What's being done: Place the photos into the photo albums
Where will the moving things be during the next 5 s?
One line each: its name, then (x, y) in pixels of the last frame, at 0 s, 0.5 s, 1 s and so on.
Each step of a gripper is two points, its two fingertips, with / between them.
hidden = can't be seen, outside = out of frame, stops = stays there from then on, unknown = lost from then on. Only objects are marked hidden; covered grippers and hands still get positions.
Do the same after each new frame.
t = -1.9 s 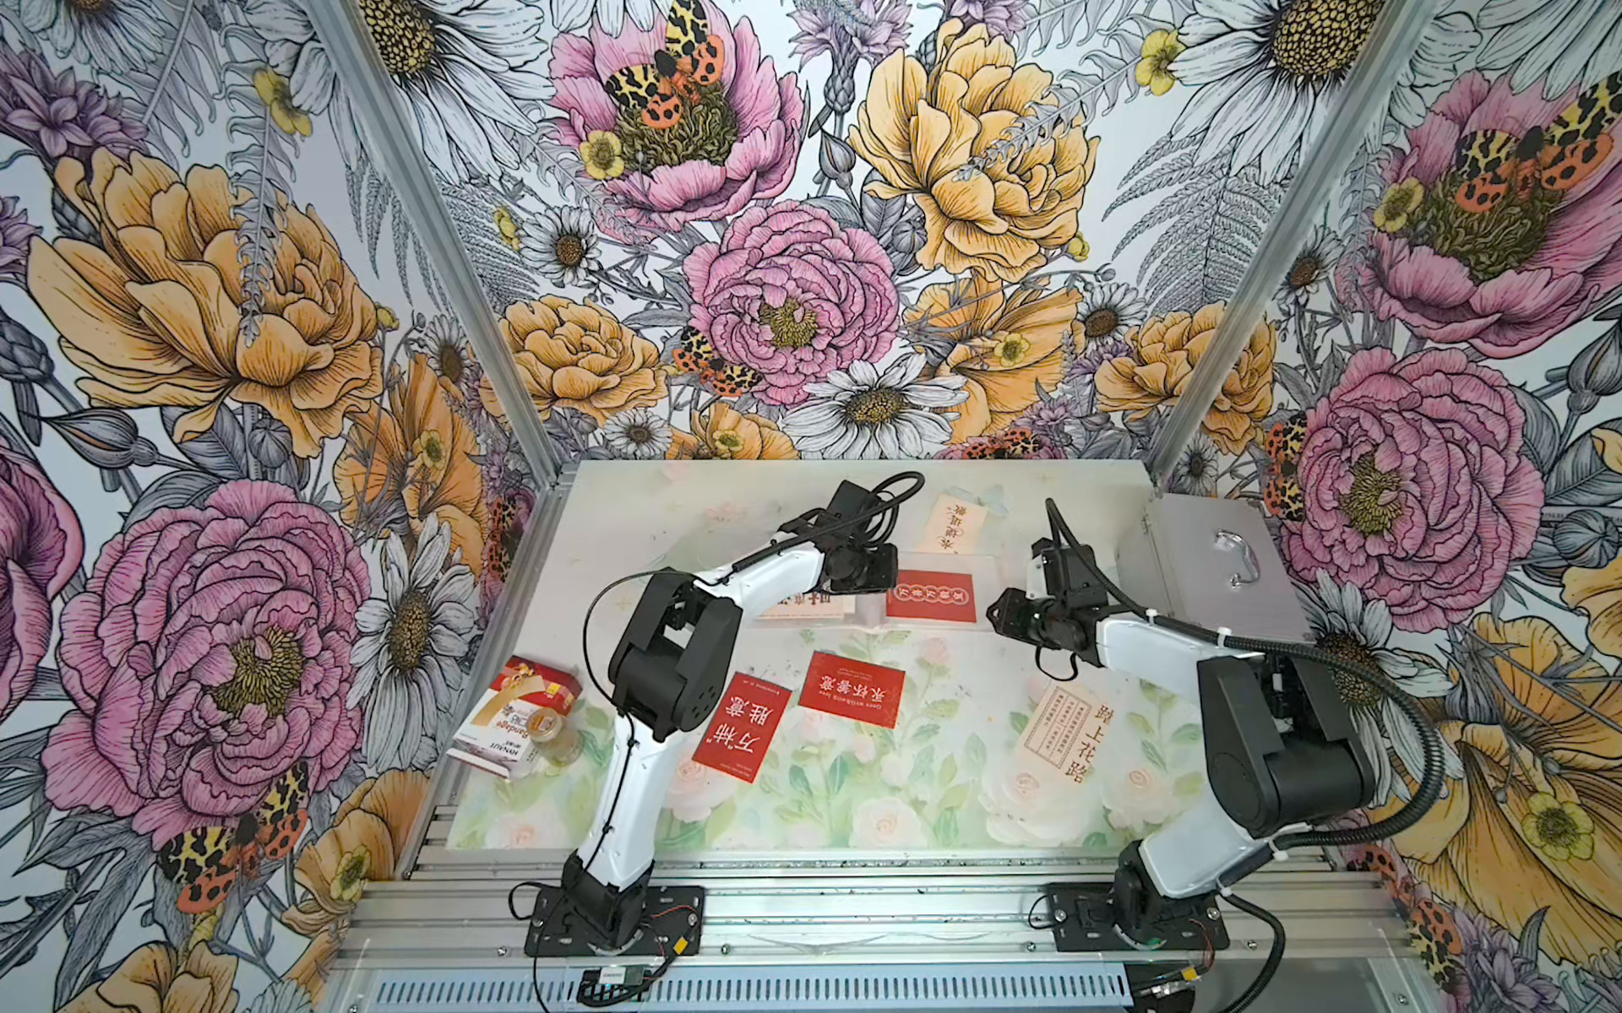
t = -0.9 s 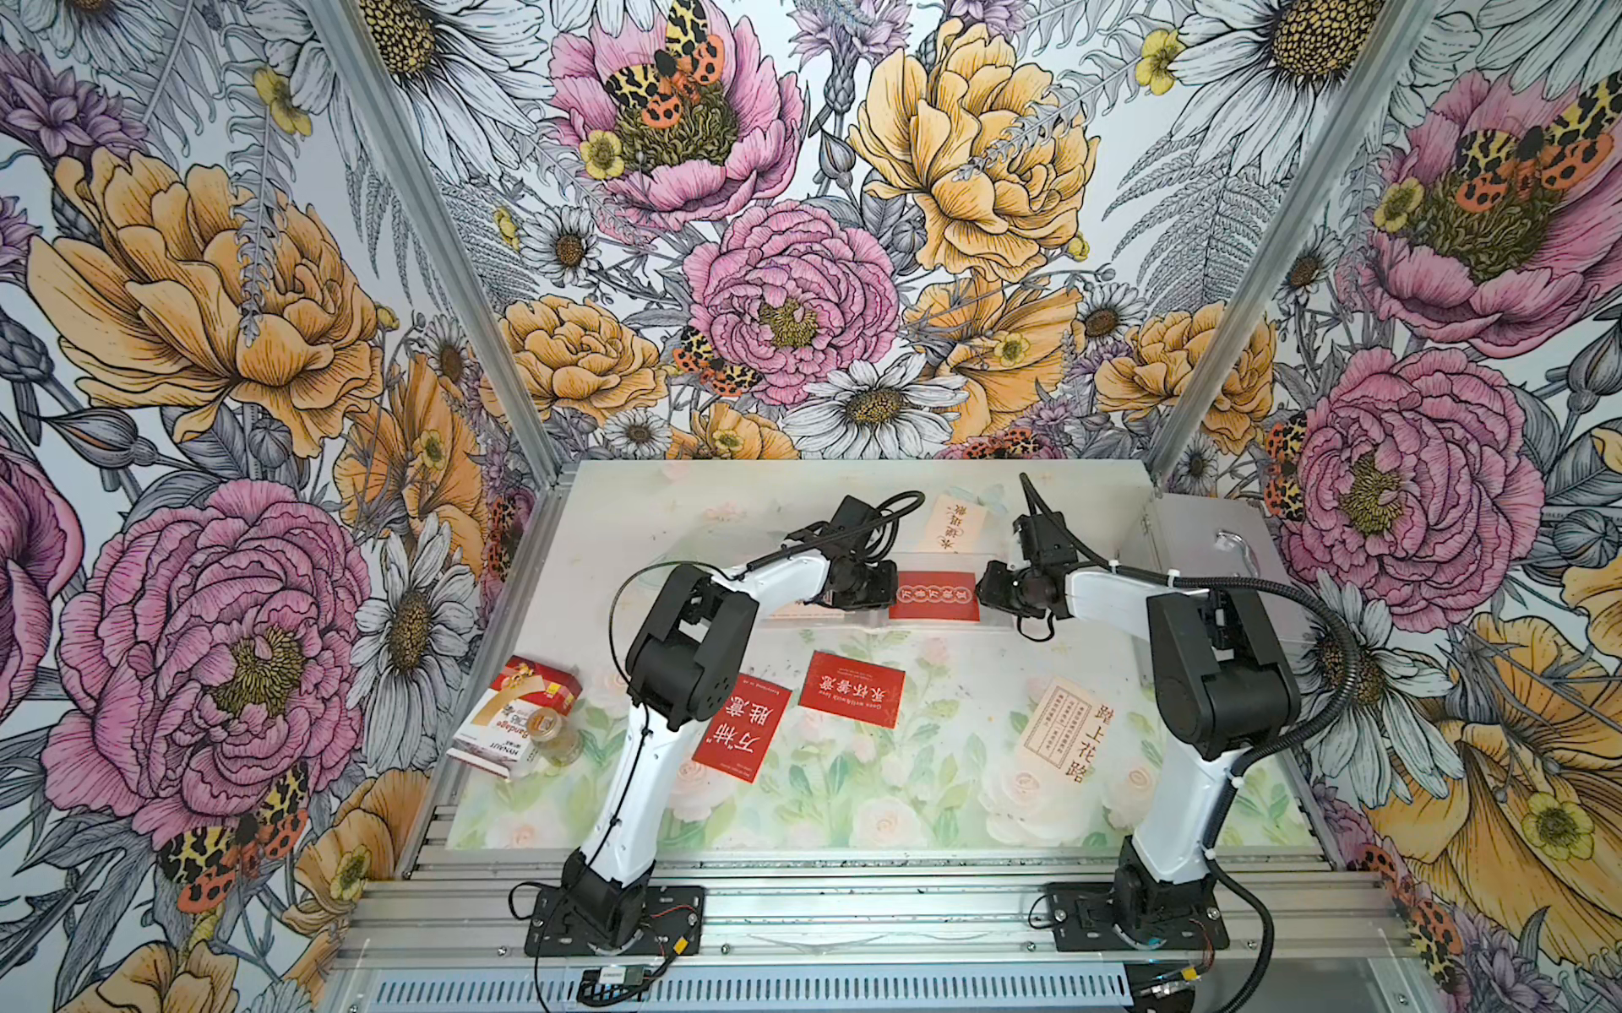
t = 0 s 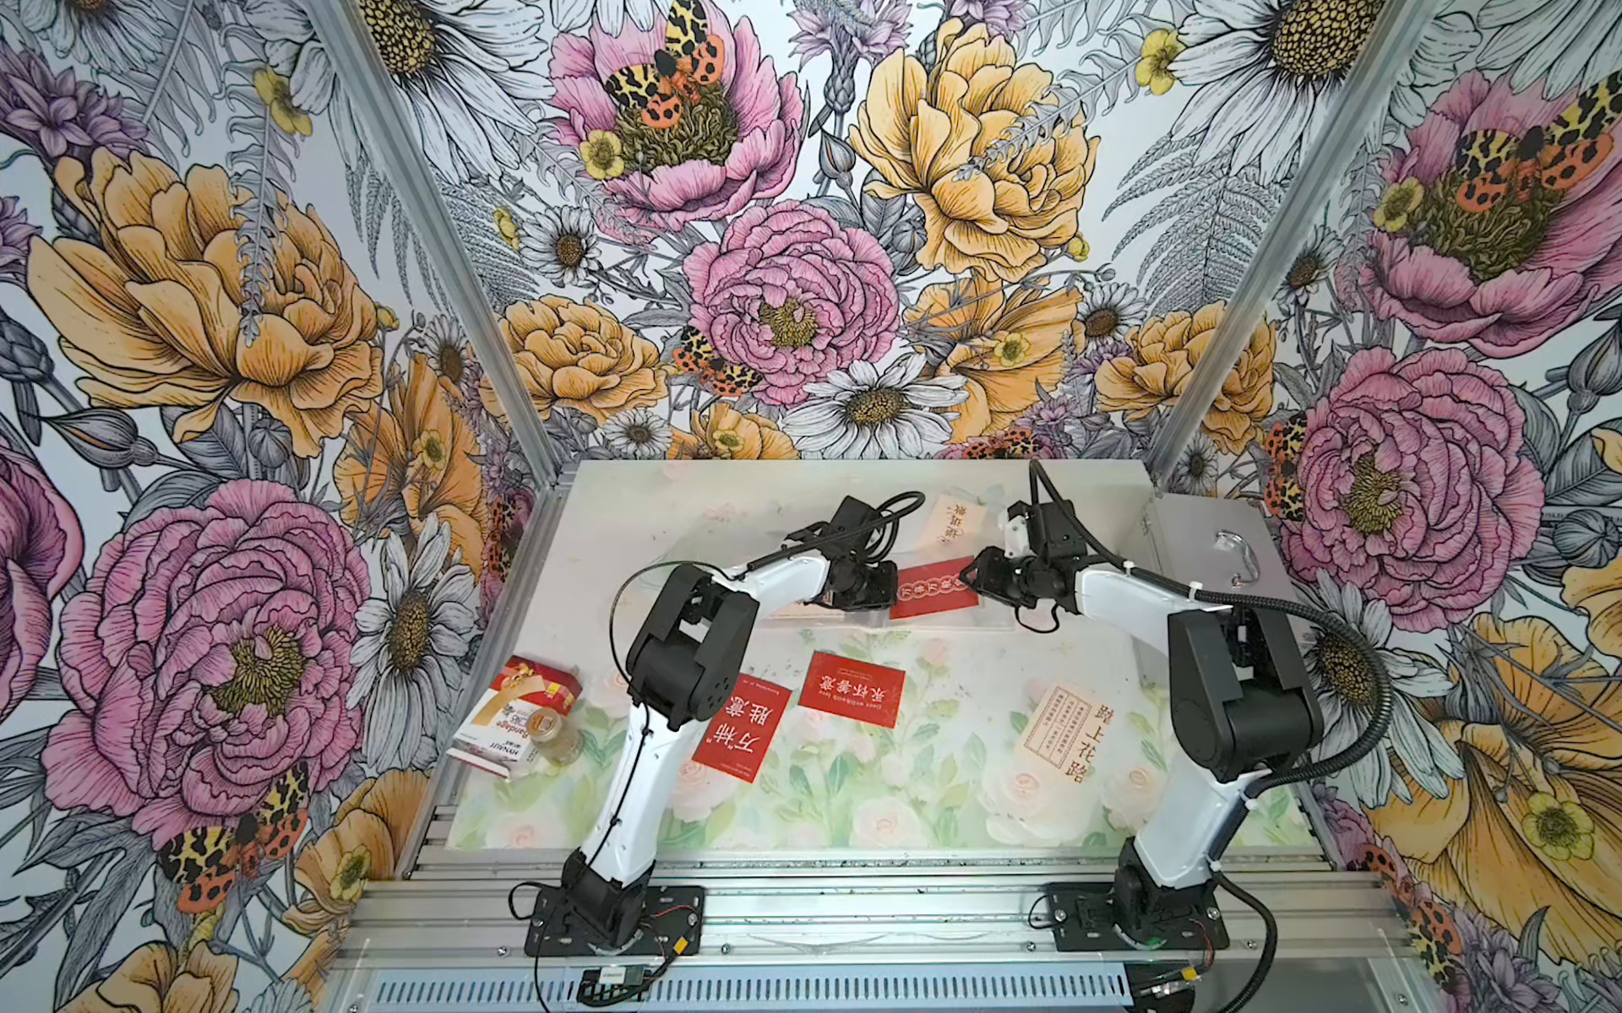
red photo card with white back: (933, 588) (927, 577) (917, 574) (915, 570) (912, 570) (898, 570) (868, 572) (839, 578) (824, 592) stops
robot's left gripper: (893, 602)/(897, 601) (895, 603)/(899, 603) (897, 604)/(901, 603) (891, 596)/(894, 595) (855, 586)/(858, 585) (809, 585)/(814, 583) (790, 587)/(795, 585) (765, 586)/(771, 583) (750, 599)/(758, 596) (744, 640)/(753, 636) (765, 663)/(775, 660)
robot's right gripper: (961, 576)/(977, 582) (948, 555)/(962, 563) (923, 550)/(937, 558) (912, 558)/(927, 566) (909, 551)/(923, 559) (882, 547)/(896, 554) (840, 550)/(855, 556) (818, 555)/(835, 562) (827, 583)/(846, 589) (900, 652)/(924, 655) (910, 661)/(933, 667)

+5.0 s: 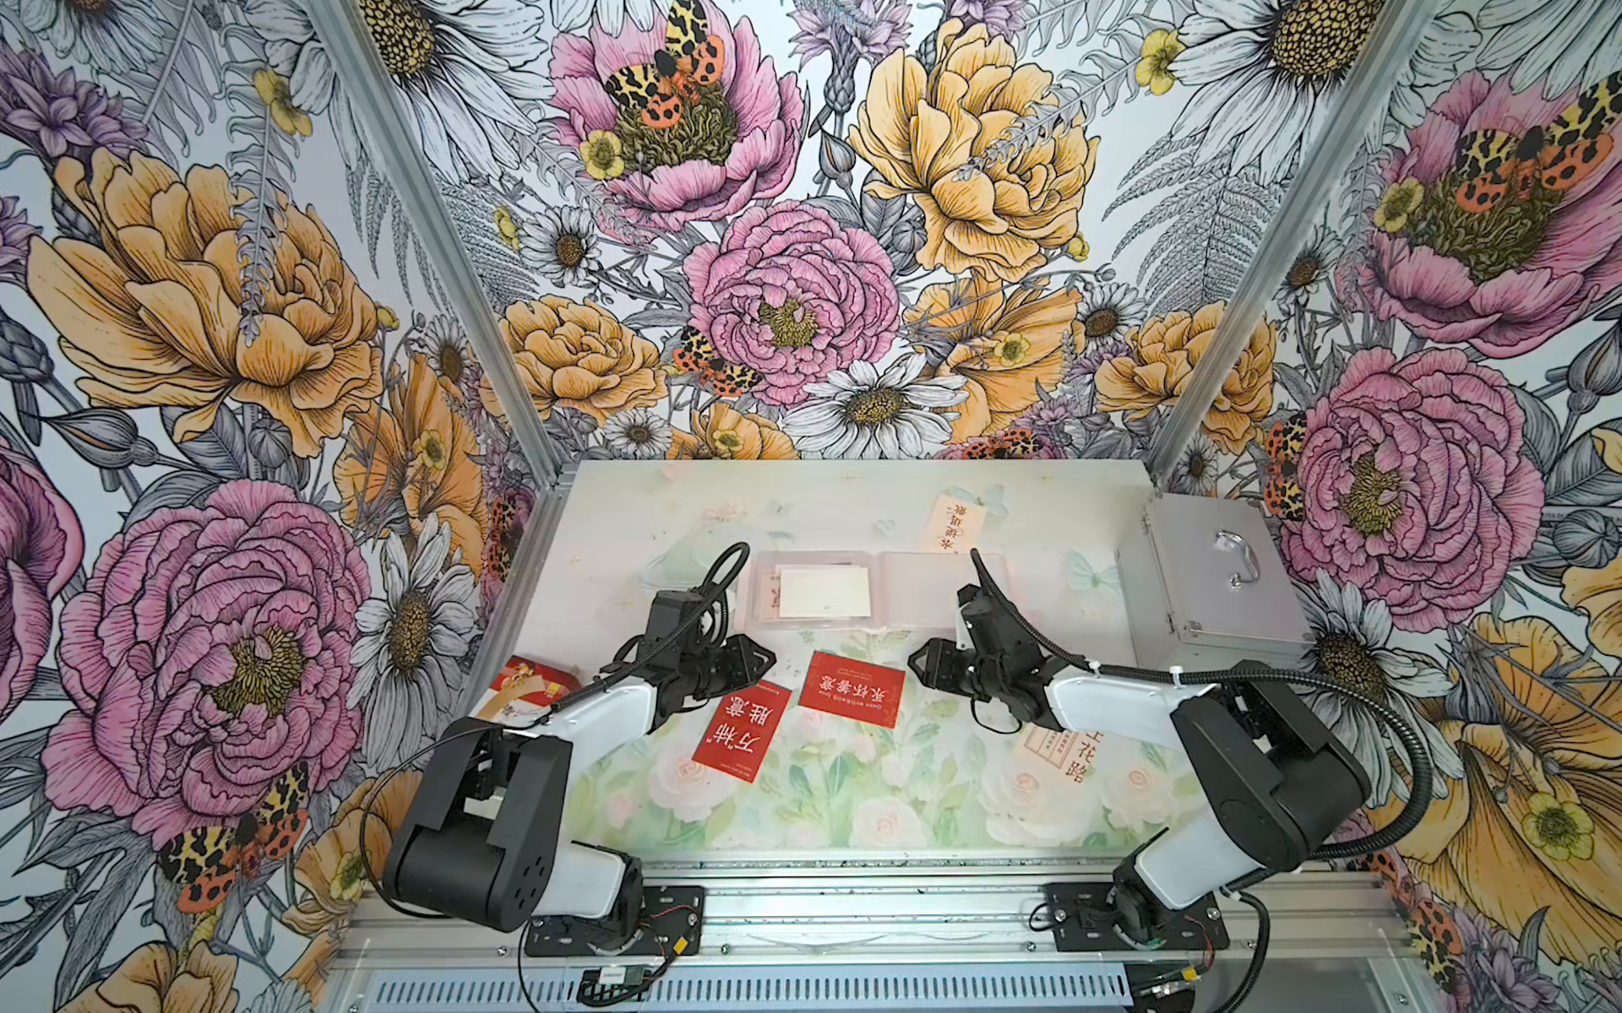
robot's left gripper: (765, 663)/(775, 660) (790, 667)/(800, 663) (799, 675)/(811, 671) (805, 683)/(817, 680) (811, 686)/(823, 683) (817, 688)/(830, 686) (801, 674)/(815, 671) (812, 684)/(826, 681) (819, 682)/(832, 680) (820, 681)/(834, 680) (804, 676)/(819, 675)
robot's right gripper: (910, 661)/(933, 667) (906, 656)/(929, 662) (899, 663)/(921, 670) (900, 681)/(923, 688) (894, 681)/(916, 689) (887, 685)/(909, 693) (891, 692)/(914, 699) (882, 692)/(904, 699) (878, 686)/(900, 695) (879, 664)/(900, 673) (884, 680)/(907, 688)

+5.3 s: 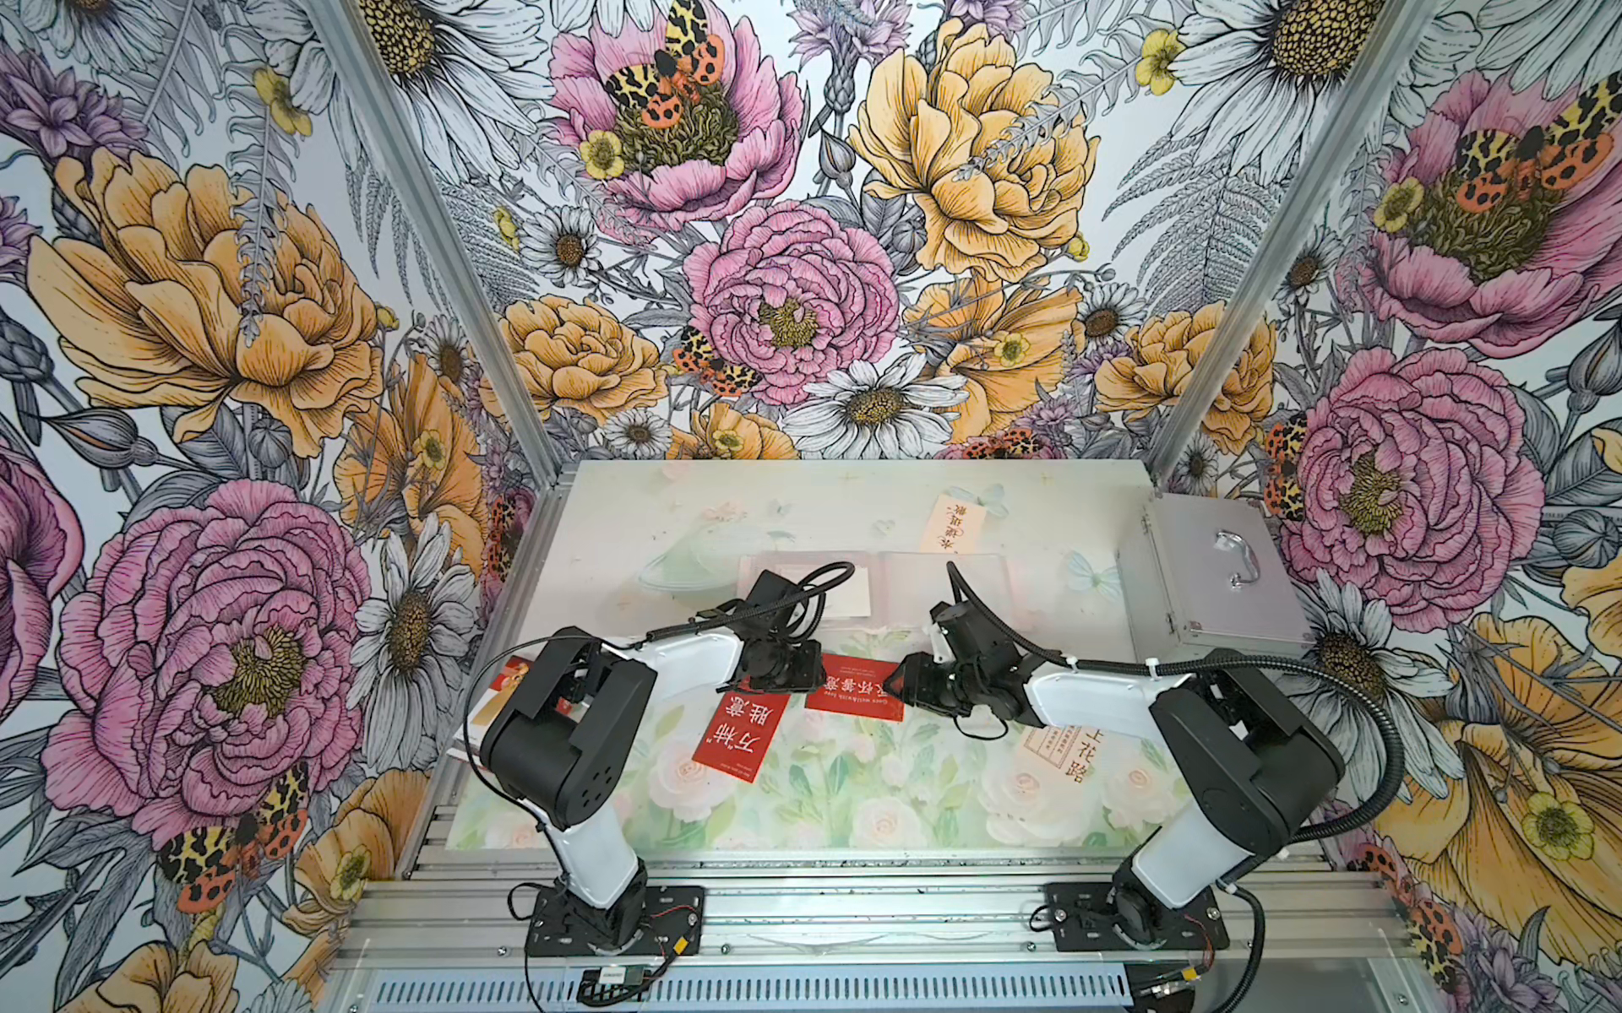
robot's right gripper: (884, 687)/(908, 694) (879, 679)/(902, 687) (878, 664)/(899, 673) (876, 658)/(896, 667) (891, 669)/(913, 677) (893, 681)/(917, 688) (881, 675)/(904, 683) (877, 662)/(899, 670) (857, 646)/(874, 656) (873, 662)/(881, 667) (888, 670)/(889, 671)

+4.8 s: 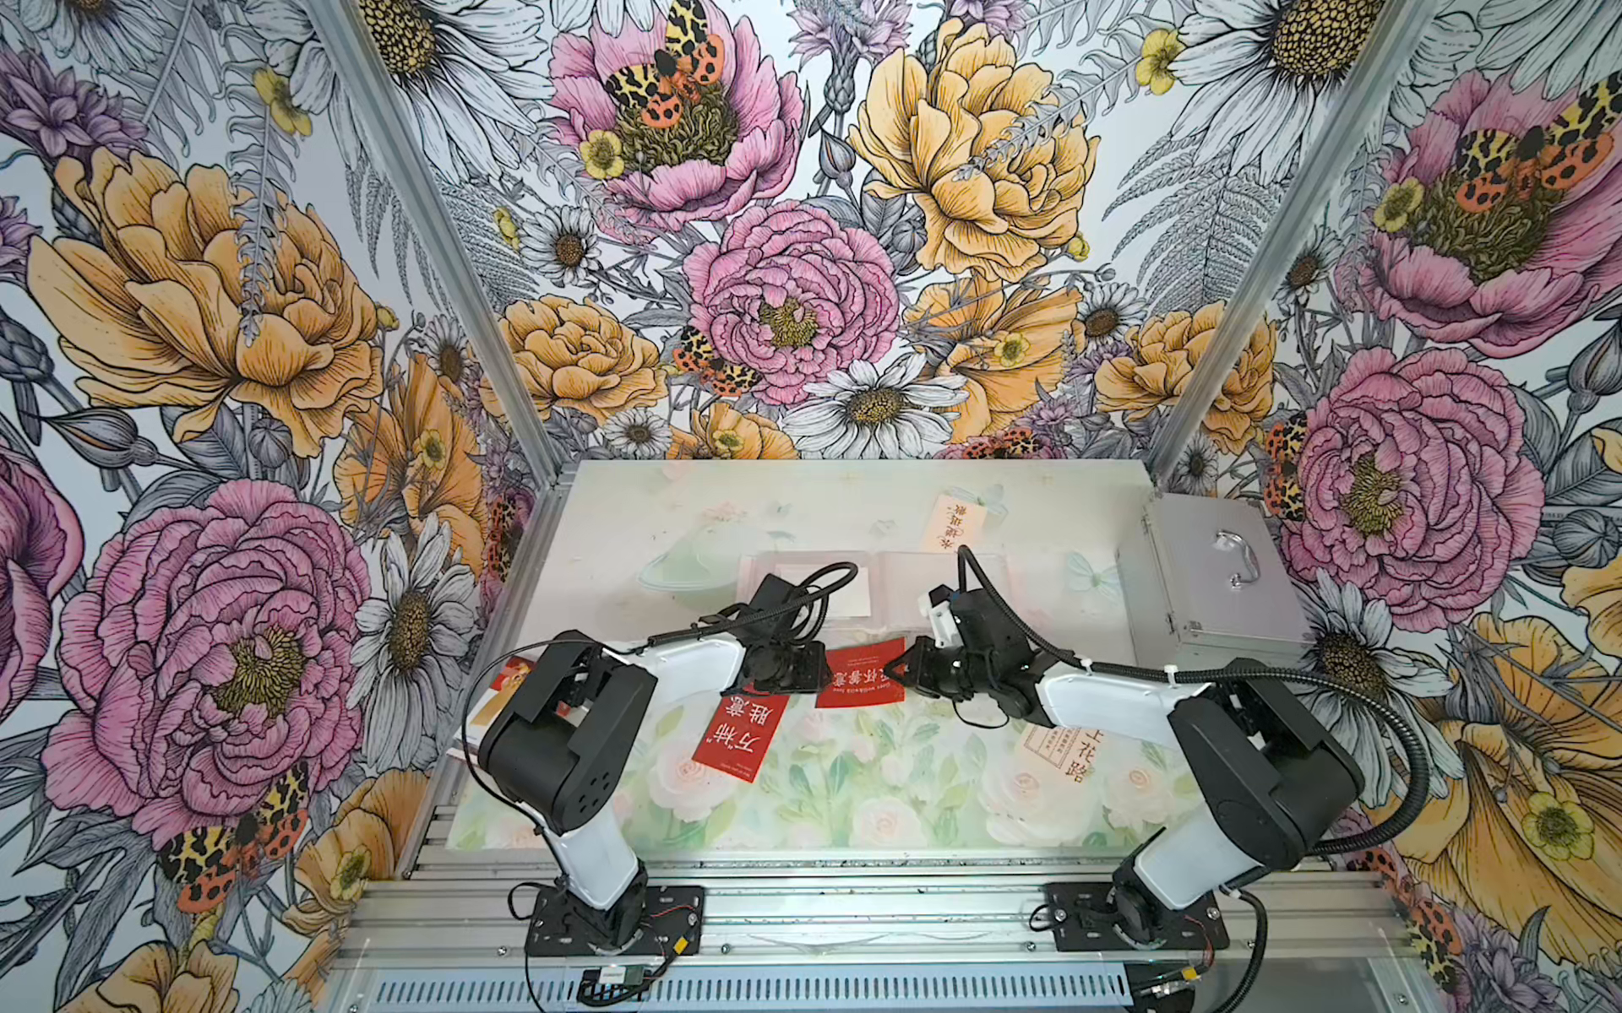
red photo card with small lettering: (859, 674) (864, 674) (877, 651) (895, 603) (902, 549) (903, 537) (904, 552) (914, 547) (912, 544) (905, 551) (901, 557)
robot's left gripper: (813, 680)/(831, 679) (796, 659)/(812, 655) (763, 644)/(778, 638) (729, 625)/(743, 616) (722, 580)/(735, 571) (707, 573)/(720, 562) (711, 578)/(724, 568) (698, 539)/(712, 528) (720, 563)/(734, 552) (722, 573)/(734, 561) (724, 580)/(737, 569)
robot's right gripper: (885, 670)/(886, 671) (890, 671)/(890, 671) (896, 645)/(897, 646) (916, 598)/(916, 599) (921, 537)/(922, 537) (928, 525)/(928, 525) (928, 554)/(928, 554) (937, 534)/(937, 534) (928, 538)/(928, 538) (924, 540)/(924, 540) (922, 551)/(923, 551)

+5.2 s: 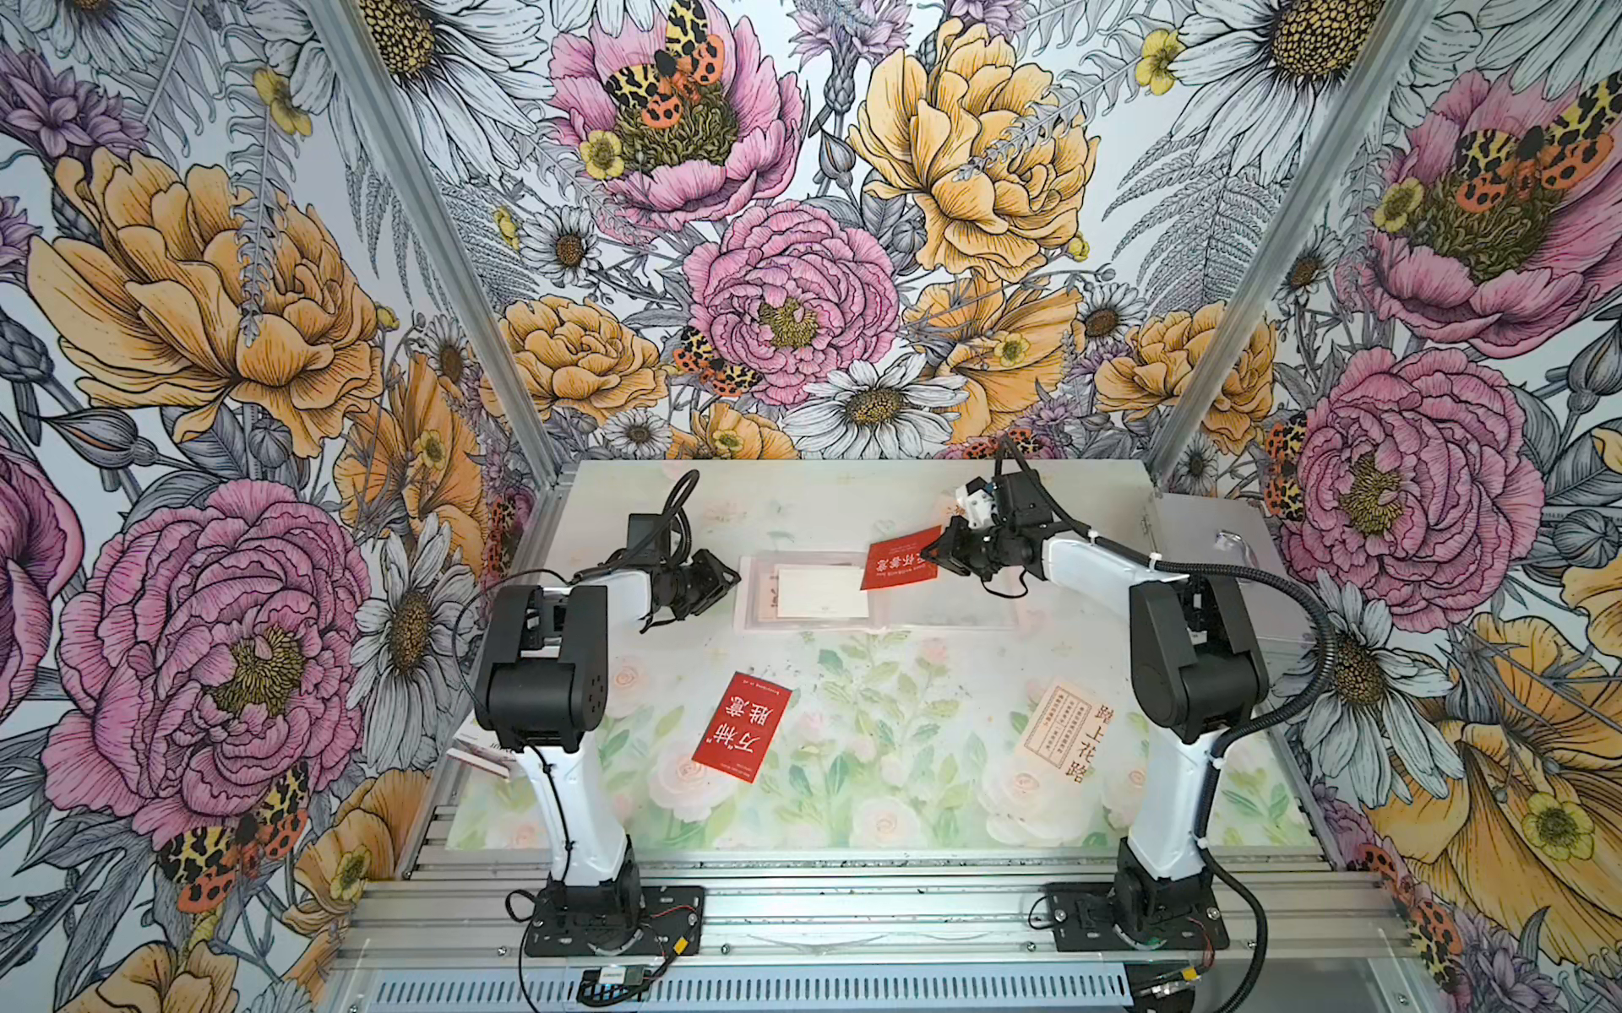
red photo card with small lettering: (900, 560) (899, 567) (897, 578) (895, 581) (890, 584) (875, 585) (858, 585) stops
robot's right gripper: (922, 553)/(922, 554) (920, 560)/(921, 560) (922, 569)/(922, 569) (921, 573)/(921, 573) (915, 572)/(915, 572) (901, 578)/(902, 579) (880, 580)/(881, 580) (874, 578)/(879, 580) (877, 581)/(890, 585) (887, 575)/(902, 580) (897, 580)/(900, 581)

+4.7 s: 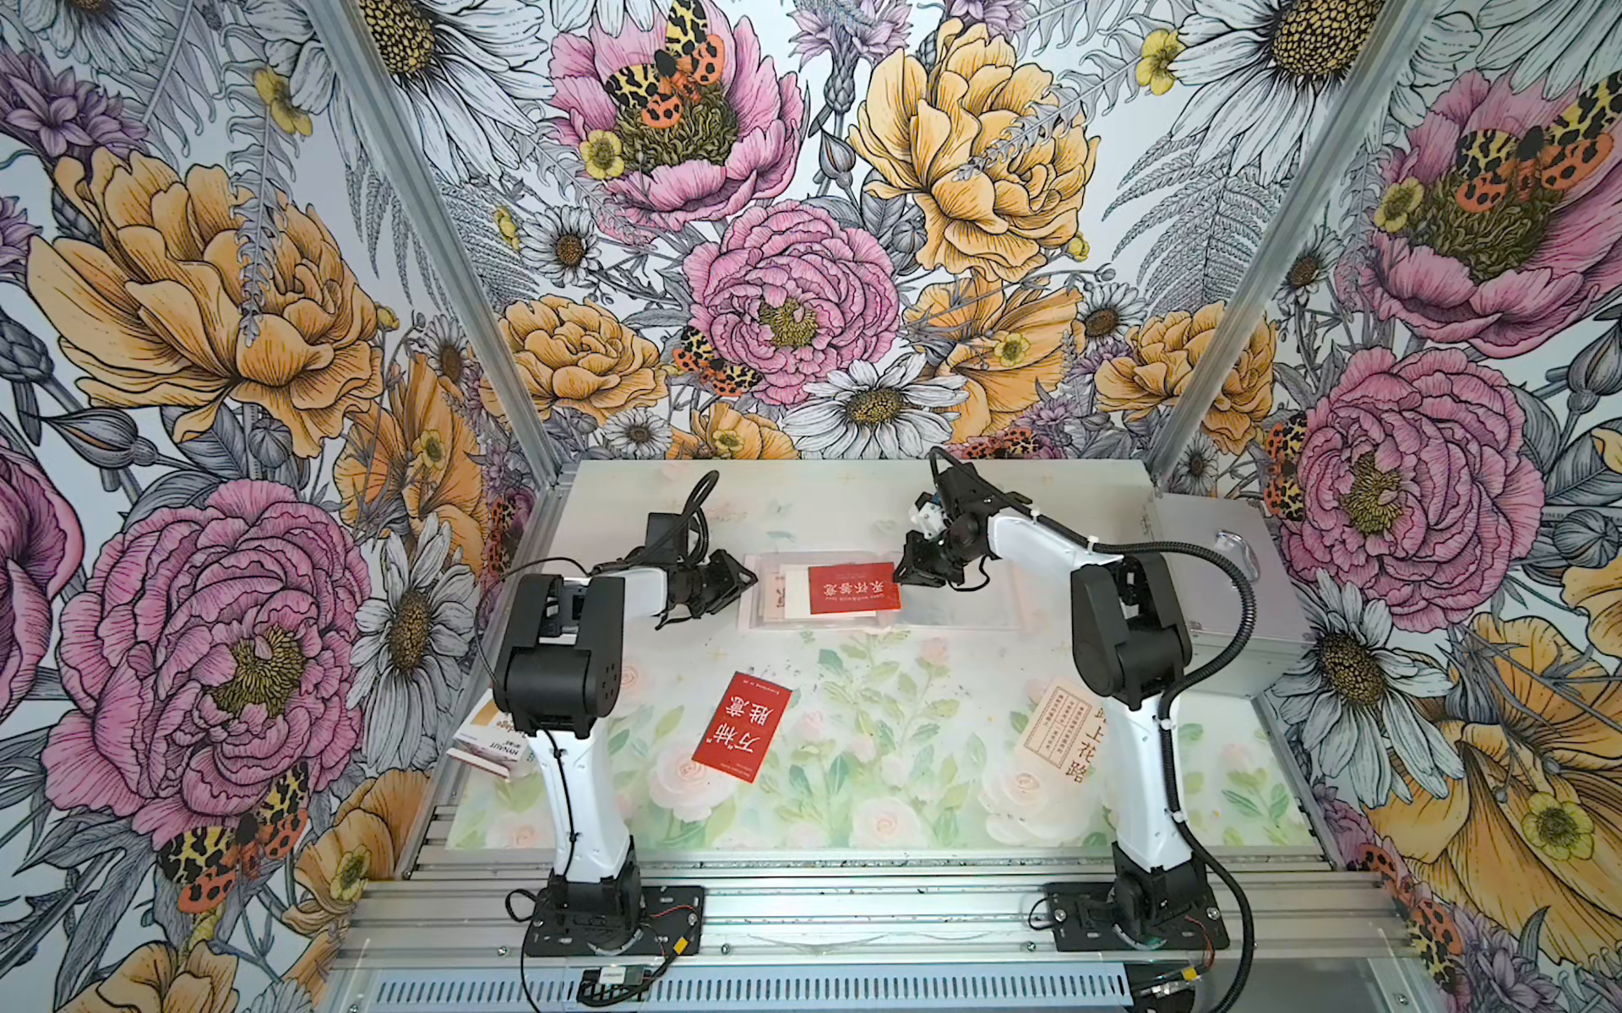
red photo card with small lettering: (854, 588) (849, 588) (830, 590) (816, 592) stops
robot's left gripper: (744, 590)/(757, 579) (744, 590)/(757, 579) (744, 590)/(757, 579) (744, 590)/(757, 579) (743, 584)/(755, 574) (726, 590)/(740, 580) (719, 682)/(738, 672) (729, 761)/(749, 746) (722, 780)/(743, 761) (722, 778)/(743, 758) (731, 769)/(751, 750)
robot's right gripper: (894, 578)/(901, 580) (892, 582)/(894, 583) (874, 586)/(875, 586) (857, 587)/(859, 588) (868, 583)/(873, 584) (879, 572)/(886, 573) (822, 622)/(831, 621) (782, 653)/(795, 651) (767, 663)/(781, 660) (758, 670)/(772, 668) (756, 673)/(770, 671)

